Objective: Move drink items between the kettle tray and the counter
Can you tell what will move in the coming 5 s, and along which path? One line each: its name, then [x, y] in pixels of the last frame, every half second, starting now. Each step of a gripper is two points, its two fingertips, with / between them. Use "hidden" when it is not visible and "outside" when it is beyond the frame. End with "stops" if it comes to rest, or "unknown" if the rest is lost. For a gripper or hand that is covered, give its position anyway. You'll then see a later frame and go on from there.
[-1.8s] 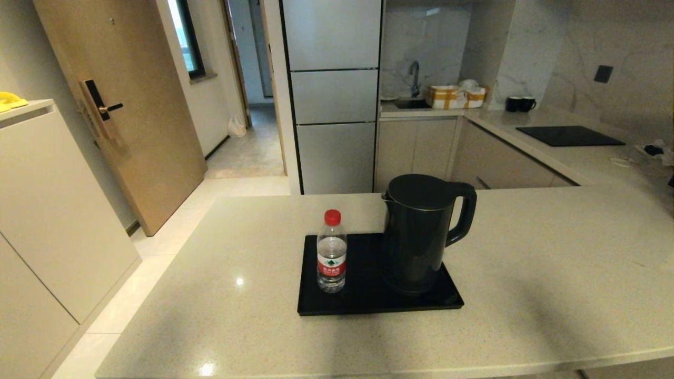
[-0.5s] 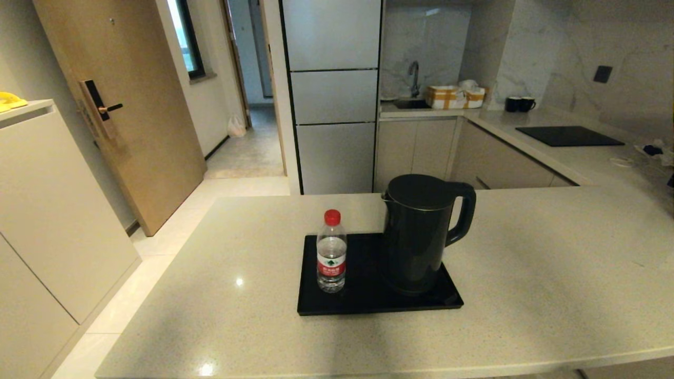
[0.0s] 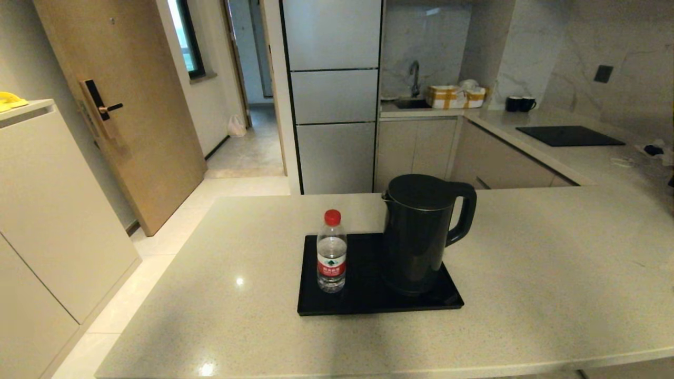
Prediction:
black electric kettle: [423, 232] [423, 232] [423, 232] [423, 232] [423, 232] [423, 232] [424, 232] [426, 231] [432, 229] [438, 223] [447, 207]
robot's right gripper: [662, 278]/[663, 278] [530, 250]/[531, 250] [494, 229]/[515, 227] [468, 223]/[498, 220] [448, 207]/[480, 205] [442, 210]/[475, 208] [440, 215]/[474, 212] [449, 213]/[470, 211] [458, 209]/[466, 209] [462, 202]/[471, 202] [473, 189]/[482, 190]

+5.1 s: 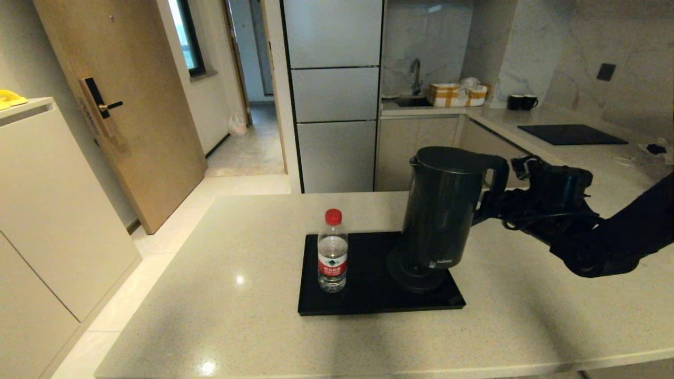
black electric kettle: [449, 205] [492, 212] [535, 218] [540, 221] stops
robot's right gripper: [480, 188]/[488, 189] [542, 192]/[552, 194] [574, 206]/[585, 209] [581, 218]/[592, 220] [568, 220]/[600, 227] [565, 225]/[610, 235] [562, 233]/[612, 243] [572, 239]/[629, 250] [635, 214]/outside outside outside

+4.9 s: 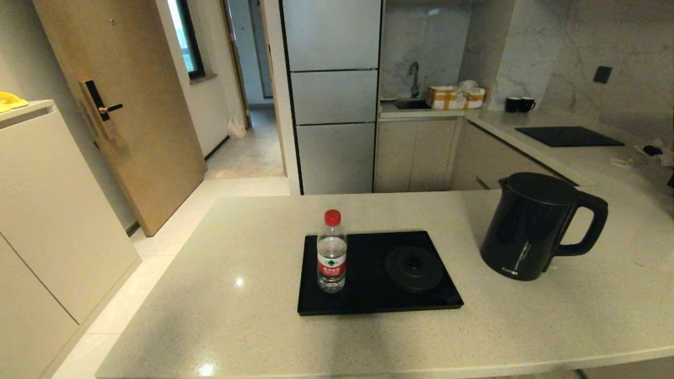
robot's left gripper: outside outside outside outside outside outside outside [227, 321]/[228, 323] [278, 284]/[300, 300] [290, 249]/[327, 265] [298, 246]/[337, 265]

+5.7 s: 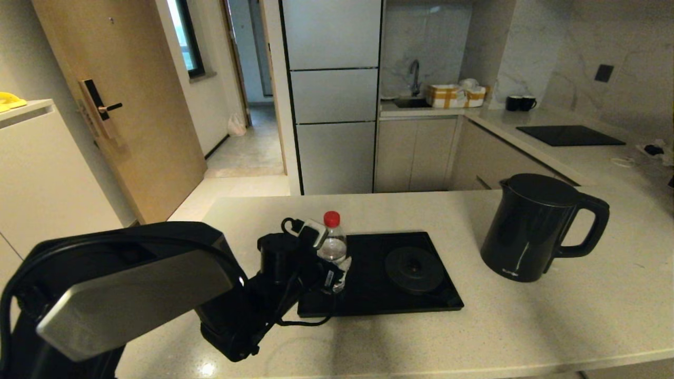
water bottle with red cap: [332, 254] [330, 252] [328, 251] [326, 250] [314, 231] [243, 238] [201, 264] [194, 282] stops
robot's left gripper: [313, 233]/[351, 252] [312, 228]/[349, 248] [316, 227]/[353, 247] [324, 231]/[344, 242] [318, 214]/[337, 223] [251, 216]/[272, 222] [186, 257]/[210, 259] [185, 268]/[217, 272] [179, 266]/[221, 270] [168, 277]/[216, 282] [124, 267]/[185, 272]

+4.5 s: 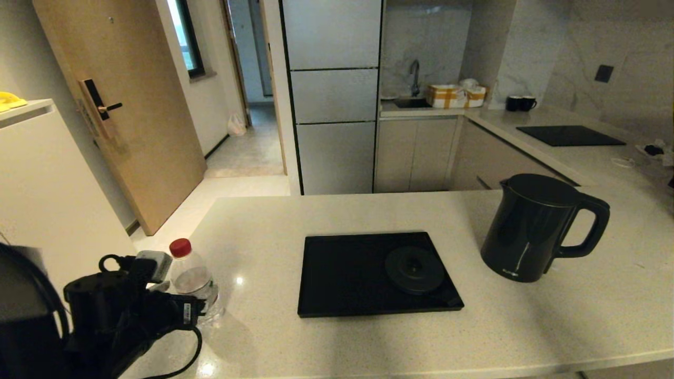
robot's left gripper: [169, 276]/[217, 281] [128, 269]/[189, 274] outside/[60, 257] outside outside outside outside outside outside outside [100, 369]/[117, 372]

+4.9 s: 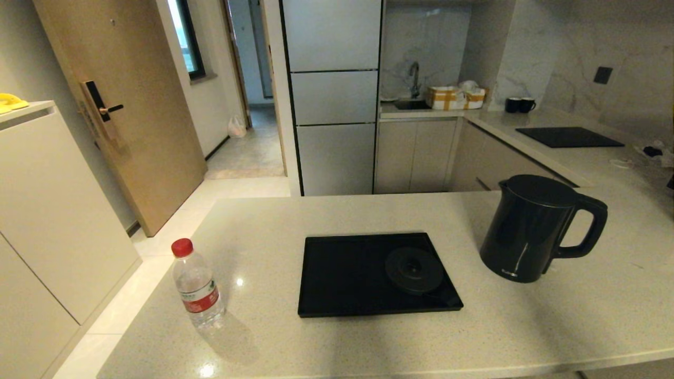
water bottle with red cap: [196, 285] [196, 285] [196, 285] [196, 285] [196, 285] [199, 283] [233, 270] [266, 257] [298, 248] [326, 246] [323, 248]
robot's left gripper: outside [148, 313]/[181, 319] [129, 283]/[180, 289] [157, 276]/[208, 283] [179, 271]/[226, 279] [184, 261]/[229, 267] [199, 253]/[224, 257] [221, 243]/[243, 247] [318, 216]/[340, 223] [337, 224]/[357, 231] [325, 228]/[345, 236]

